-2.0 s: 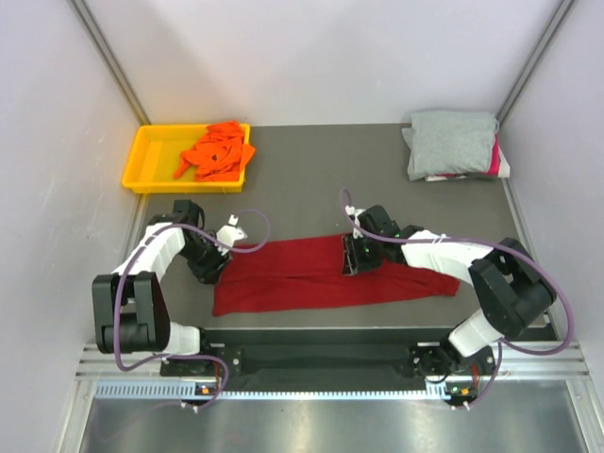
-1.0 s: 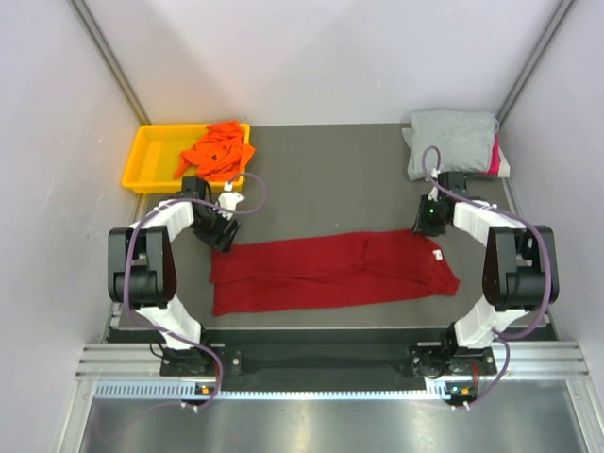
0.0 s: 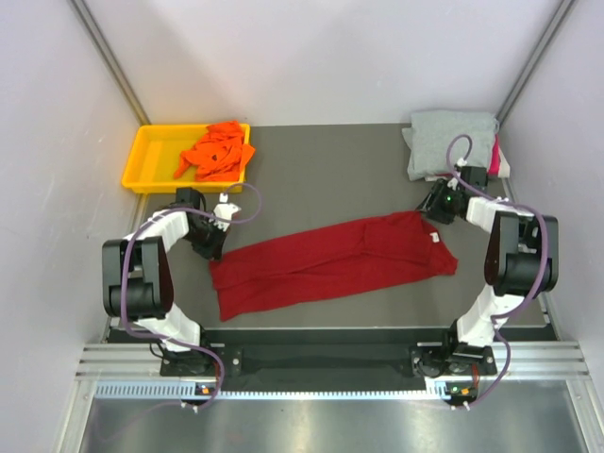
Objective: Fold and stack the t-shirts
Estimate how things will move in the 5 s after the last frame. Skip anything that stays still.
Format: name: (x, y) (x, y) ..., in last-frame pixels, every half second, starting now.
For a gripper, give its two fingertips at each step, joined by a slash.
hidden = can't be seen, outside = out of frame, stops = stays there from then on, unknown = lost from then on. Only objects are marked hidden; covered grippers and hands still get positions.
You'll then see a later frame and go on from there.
dark red t-shirt: (330, 263) (328, 265) (319, 262) (308, 244) (308, 244) (308, 244) (314, 241) (327, 229) stops
robot's left gripper: (220, 259)/(220, 259) (218, 267)/(218, 267) (219, 283)/(219, 283) (228, 284)/(229, 284) (222, 282)/(230, 291) (229, 274)/(238, 285) (256, 293)/(257, 296) (284, 293)/(286, 307) (273, 278)/(277, 297) (273, 287)/(277, 305) (277, 286)/(279, 307)
robot's right gripper: (417, 209)/(426, 215) (409, 208)/(410, 208) (373, 184)/(373, 184) (336, 147)/(339, 149) (371, 140)/(384, 147) (402, 188)/(408, 194) (381, 167)/(381, 167) (359, 141)/(368, 151) (367, 208)/(384, 215) (350, 319)/(365, 324) (354, 315)/(354, 315)

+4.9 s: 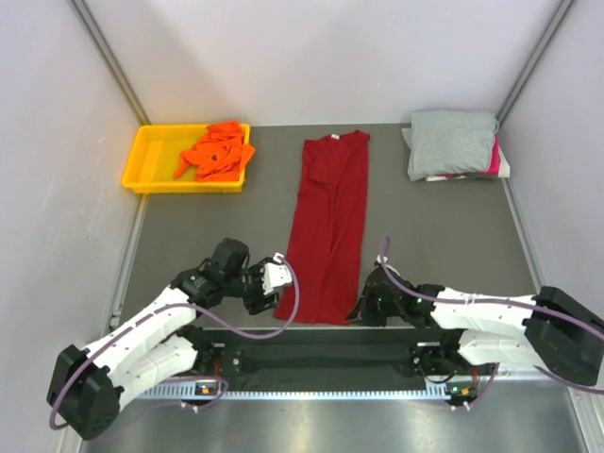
dark red t-shirt: (327, 229) (335, 230) (335, 230) (335, 215) (335, 202) (335, 196) stops
robot's left gripper: (275, 285)/(278, 305) (296, 306)/(289, 327) (299, 324)/(296, 328) (299, 286)/(299, 286) (303, 216)/(303, 216) (302, 207)/(302, 207) (299, 187)/(303, 191) (309, 212)/(312, 217) (305, 227)/(309, 233) (306, 237)/(310, 255) (304, 246)/(304, 246)
robot's right gripper: (348, 318)/(348, 318) (372, 318)/(372, 318) (369, 318)/(369, 318) (369, 289)/(369, 289) (365, 227)/(365, 227) (365, 210)/(365, 211) (379, 191)/(388, 195) (353, 228)/(360, 229) (363, 249)/(368, 250) (368, 259)/(379, 263) (368, 257)/(368, 257)

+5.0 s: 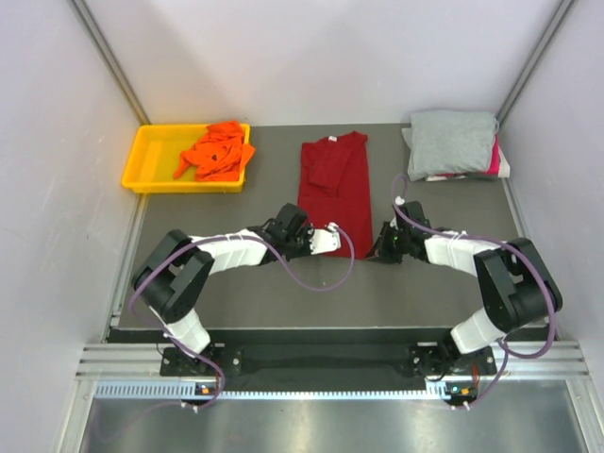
dark red t-shirt: (335, 196) (332, 225) (327, 229) (327, 217) (327, 214) (327, 213) (327, 213) (328, 212) (329, 204) stops
robot's left gripper: (304, 246)/(304, 246) (291, 270)/(291, 270) (283, 247)/(283, 247) (293, 192)/(293, 192) (296, 188)/(296, 188) (290, 166)/(298, 174) (297, 176)/(305, 184) (303, 186)/(303, 186) (302, 170)/(302, 170) (305, 164)/(305, 164) (292, 160)/(304, 169)
robot's right gripper: (368, 257)/(368, 257) (372, 286)/(372, 286) (369, 265)/(369, 265) (369, 203)/(369, 203) (368, 196)/(368, 196) (375, 190)/(385, 194) (362, 188)/(369, 190) (364, 189)/(364, 189) (369, 177)/(369, 177) (370, 169)/(370, 169) (366, 172)/(381, 179)

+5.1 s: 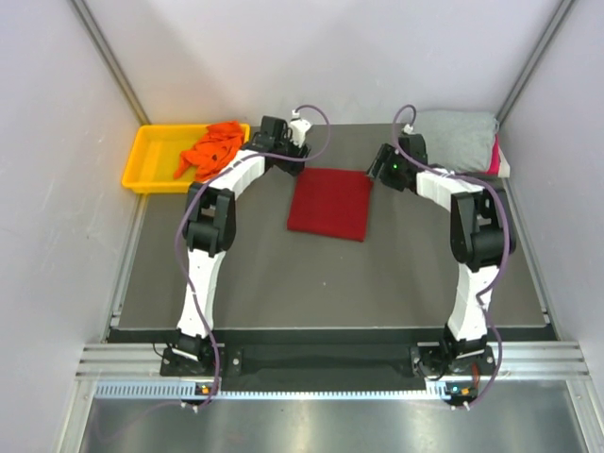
dark red t-shirt: (329, 204) (330, 203) (340, 195) (377, 167) (410, 147) (426, 139) (446, 128) (454, 142) stops
robot's left gripper: (290, 160)/(303, 169) (273, 167)/(286, 177) (255, 180)/(269, 190) (250, 180)/(264, 191) (248, 180)/(261, 190) (247, 180)/(260, 191) (244, 180)/(258, 190) (243, 181)/(257, 191) (240, 192)/(254, 203) (223, 228)/(238, 238) (217, 253)/(232, 261)
robot's right gripper: (366, 174)/(382, 182) (354, 198)/(363, 204) (364, 184)/(364, 184) (399, 144)/(399, 144) (432, 123)/(432, 123) (446, 114)/(446, 114) (474, 103)/(474, 103) (486, 118)/(518, 122) (481, 133)/(515, 142) (424, 198)/(457, 206) (416, 241)/(446, 250)

